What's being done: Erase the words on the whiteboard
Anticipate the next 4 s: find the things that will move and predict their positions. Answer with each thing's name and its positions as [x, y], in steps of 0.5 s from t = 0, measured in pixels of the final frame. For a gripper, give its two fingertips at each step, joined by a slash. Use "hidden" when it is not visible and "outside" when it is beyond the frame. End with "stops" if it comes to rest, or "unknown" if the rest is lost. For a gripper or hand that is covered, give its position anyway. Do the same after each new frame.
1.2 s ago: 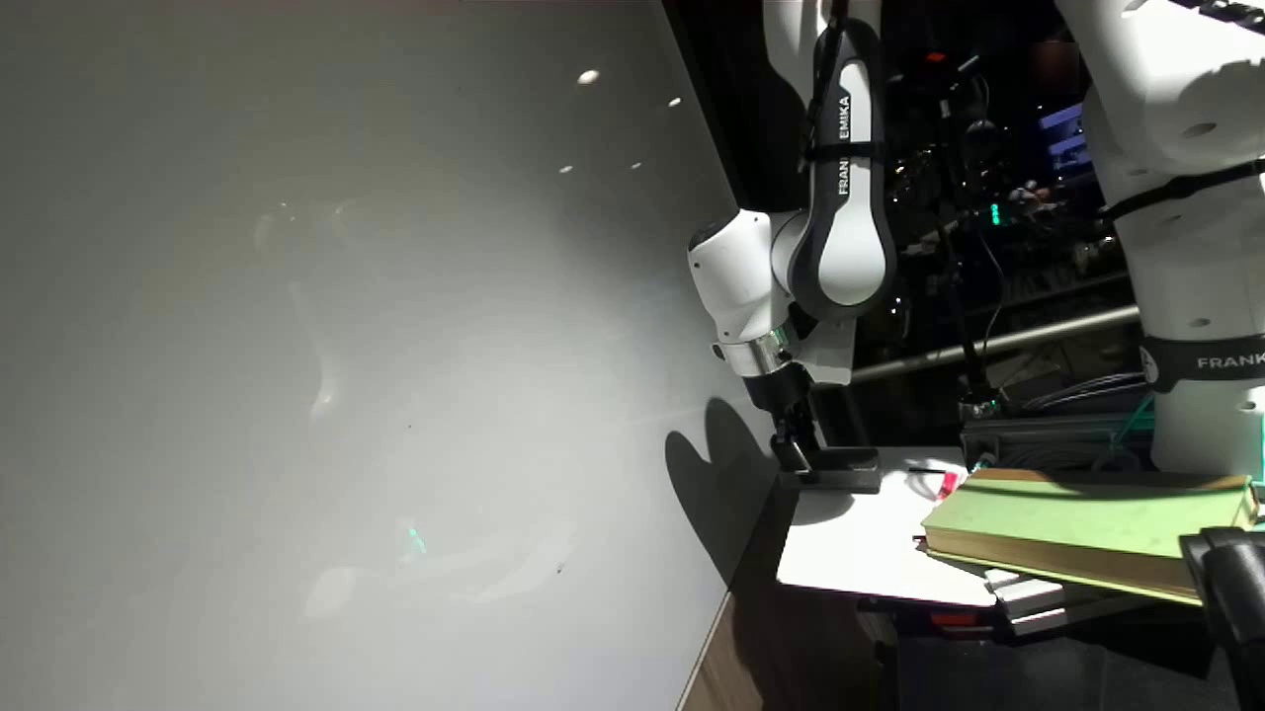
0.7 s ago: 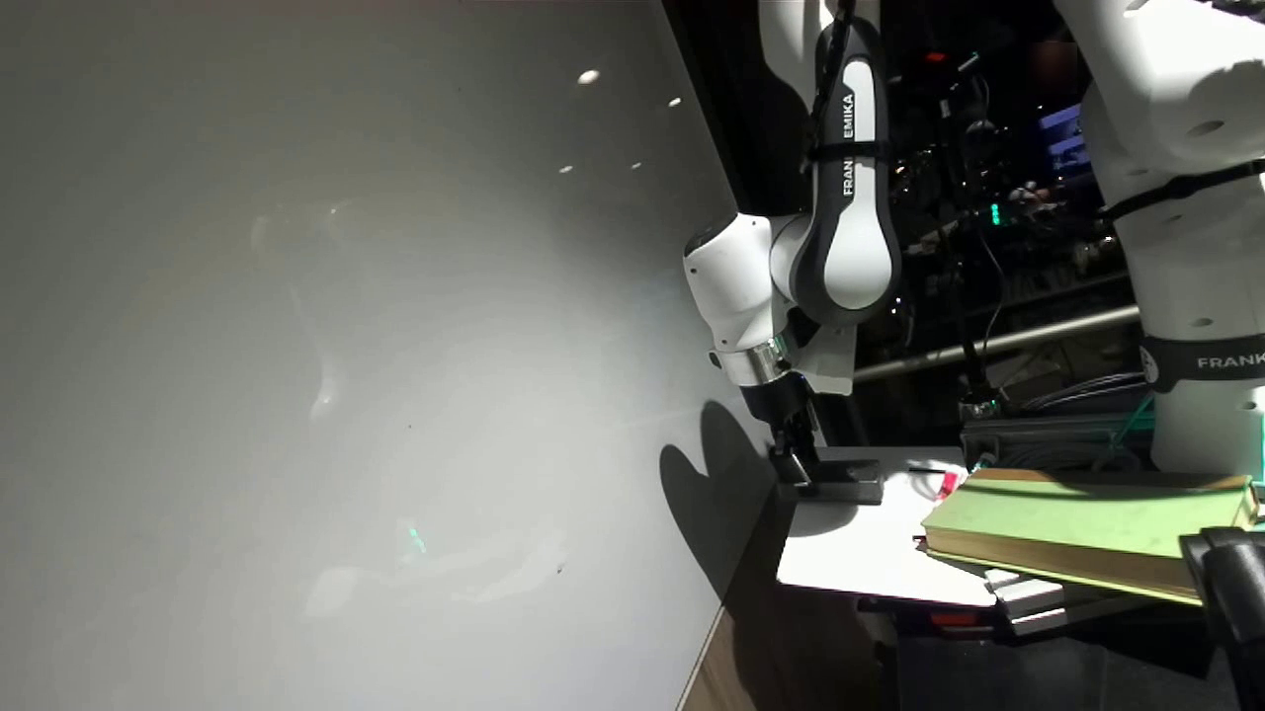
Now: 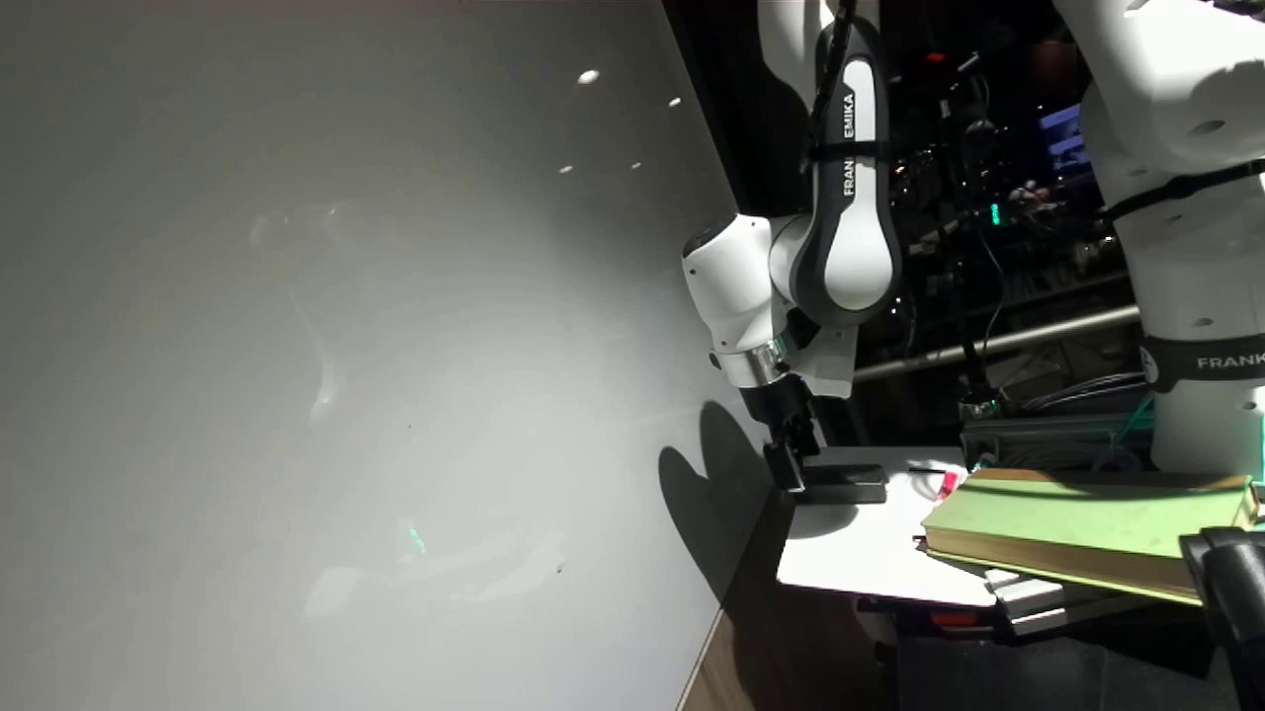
gripper: [810, 455]/[804, 498] [795, 442]/[785, 485] [767, 373]/[758, 406] [764, 331]/[757, 359] stops

